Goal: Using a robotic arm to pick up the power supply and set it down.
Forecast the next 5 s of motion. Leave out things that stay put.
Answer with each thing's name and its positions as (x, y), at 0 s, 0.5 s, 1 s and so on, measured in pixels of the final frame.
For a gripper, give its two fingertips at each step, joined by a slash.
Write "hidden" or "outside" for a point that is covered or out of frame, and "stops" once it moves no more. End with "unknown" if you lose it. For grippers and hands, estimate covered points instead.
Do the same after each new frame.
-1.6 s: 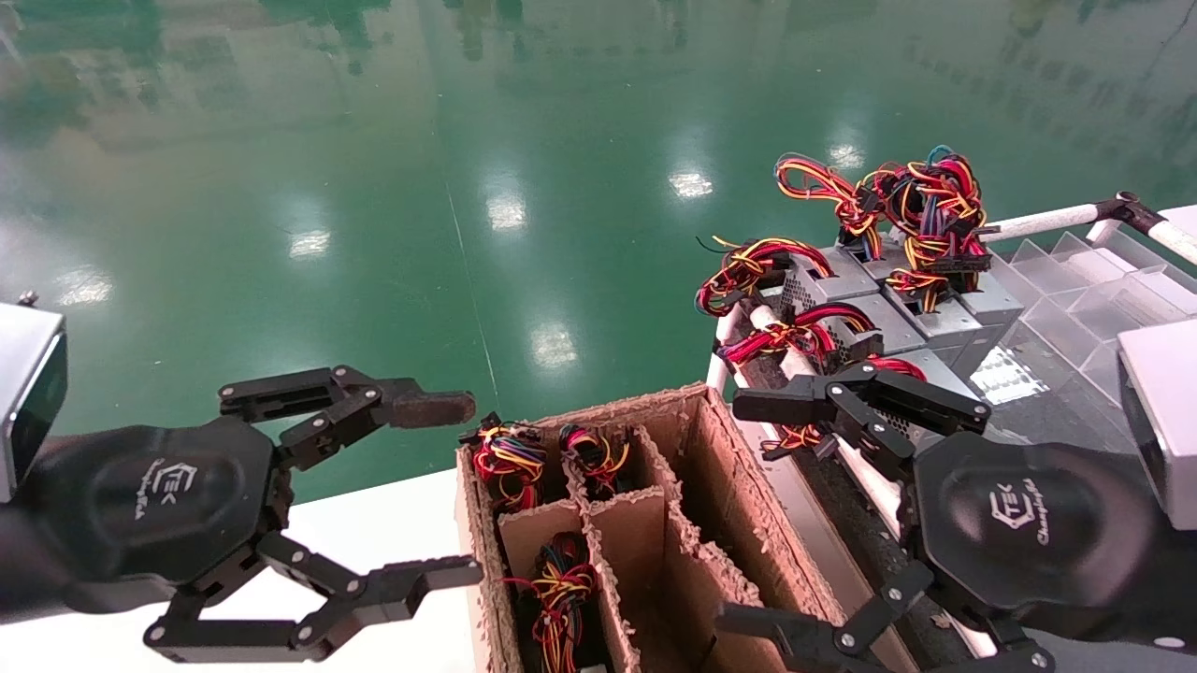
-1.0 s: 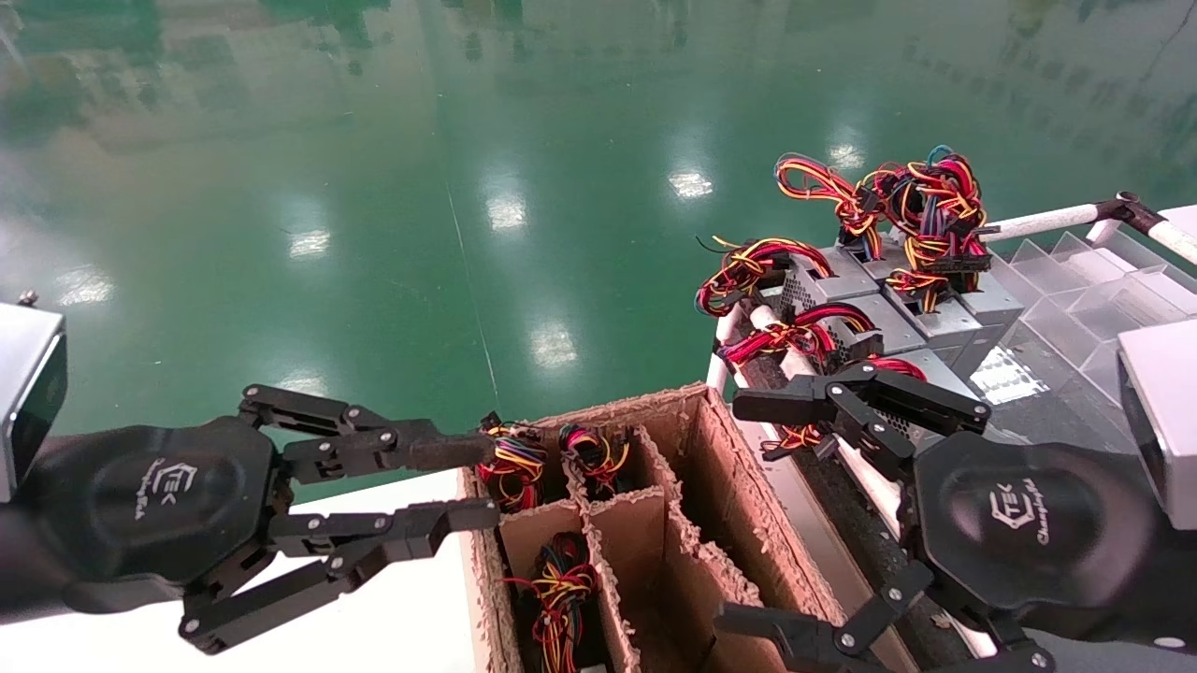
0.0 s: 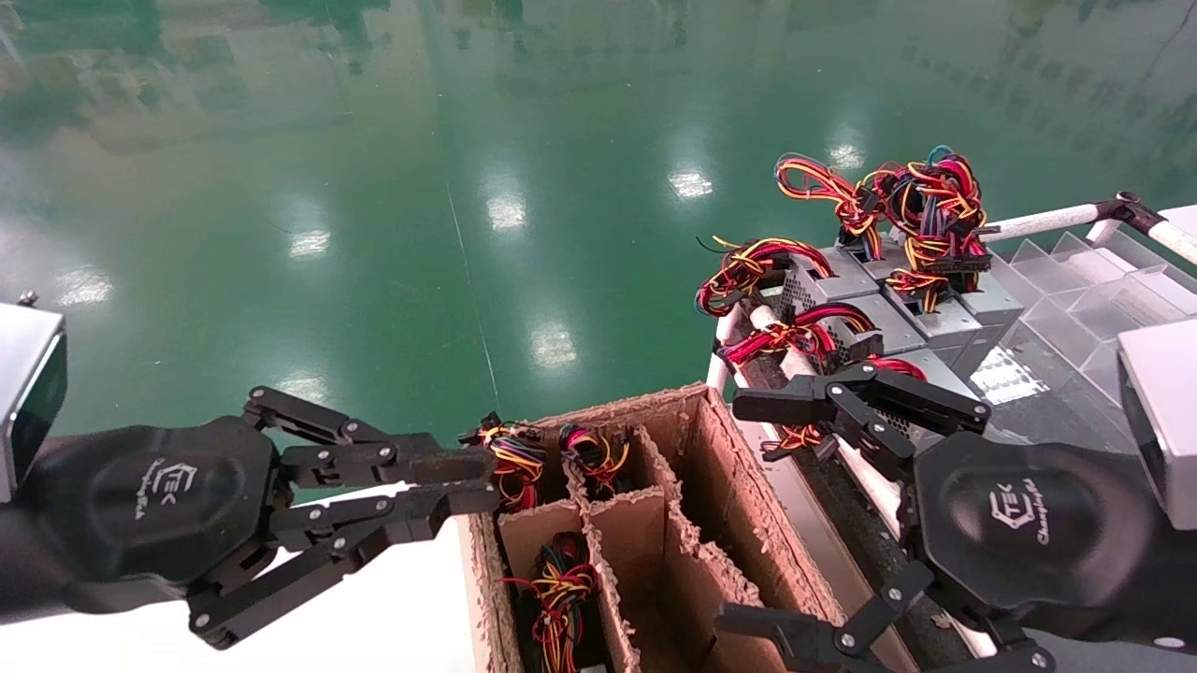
robot's left gripper: (496, 490)/(496, 473) (493, 518)/(492, 449) (475, 566)/(475, 412) (459, 591)/(461, 395) stops
robot's right gripper: (721, 599)/(734, 439) (684, 611)/(698, 481) (627, 667)/(630, 545) outside/(599, 564) (572, 664)/(562, 558) (562, 652)/(546, 554) (573, 660)/(549, 568) (570, 648)/(547, 572) (566, 639)/(550, 591) (562, 617)/(557, 601) (557, 610)/(554, 602)

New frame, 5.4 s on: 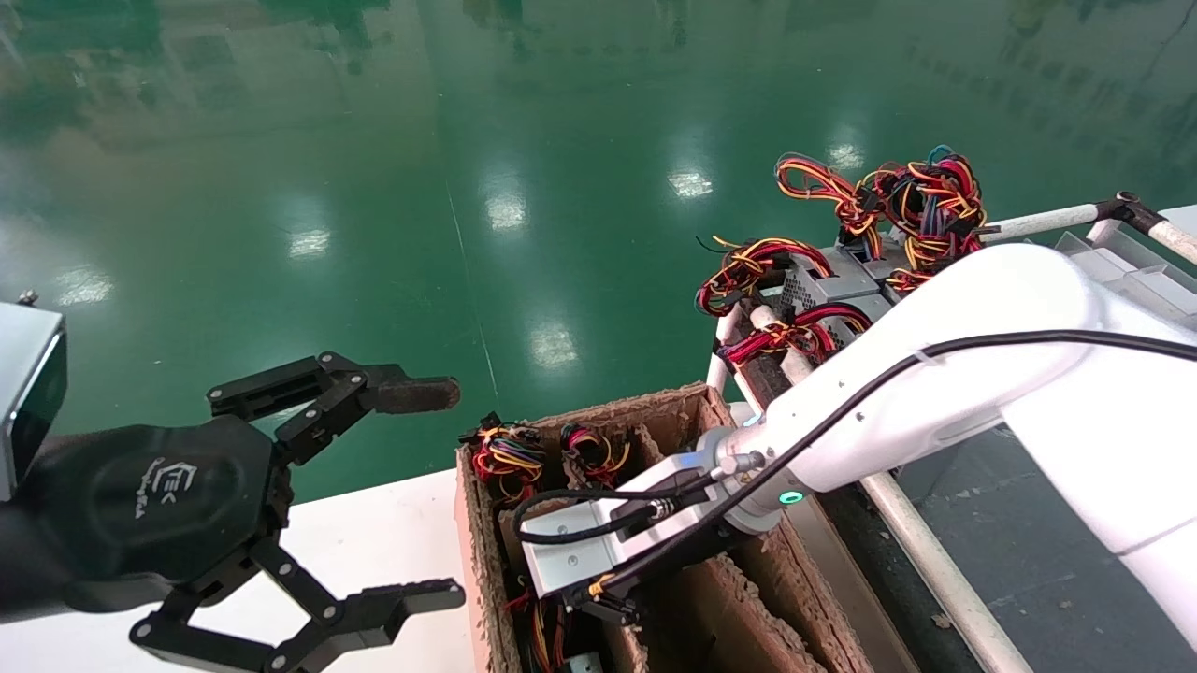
gray power supply with colored cables: (565, 623) (567, 621) (563, 604) (559, 570) (566, 514) (587, 443) (639, 354) (838, 215) (1087, 210) (1113, 352) (1039, 381)
robot's right gripper: (546, 607)/(543, 599) (548, 586)/(546, 581) (543, 531)/(541, 526) (537, 467)/(536, 462) (521, 410)/(519, 403) (553, 323)/(551, 315) (667, 155)/(666, 147) outside outside outside (1138, 246)/(1139, 241)

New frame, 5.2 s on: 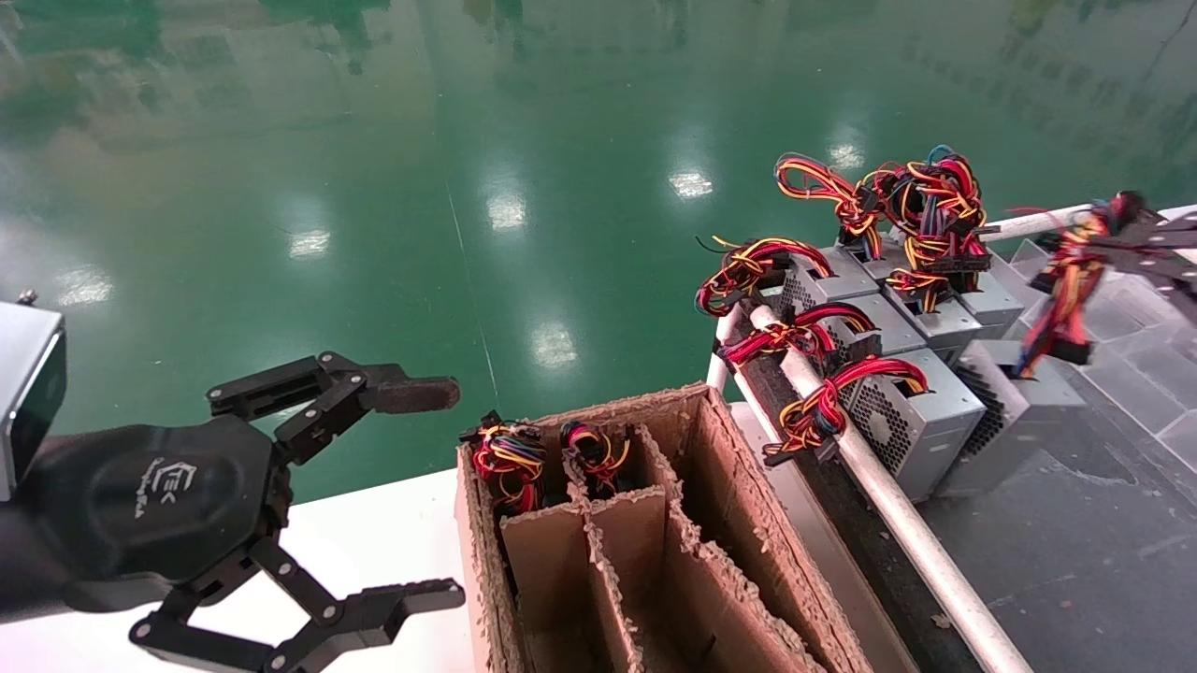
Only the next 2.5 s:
gray power supply with colored cables: (1014, 391) (984, 391) stops
robot's right gripper: (1086, 253)/(1088, 248) (1009, 251)/(1010, 246) (997, 250)/(998, 244) (983, 234)/(993, 208) (954, 224)/(993, 157) (869, 318)/(911, 220)

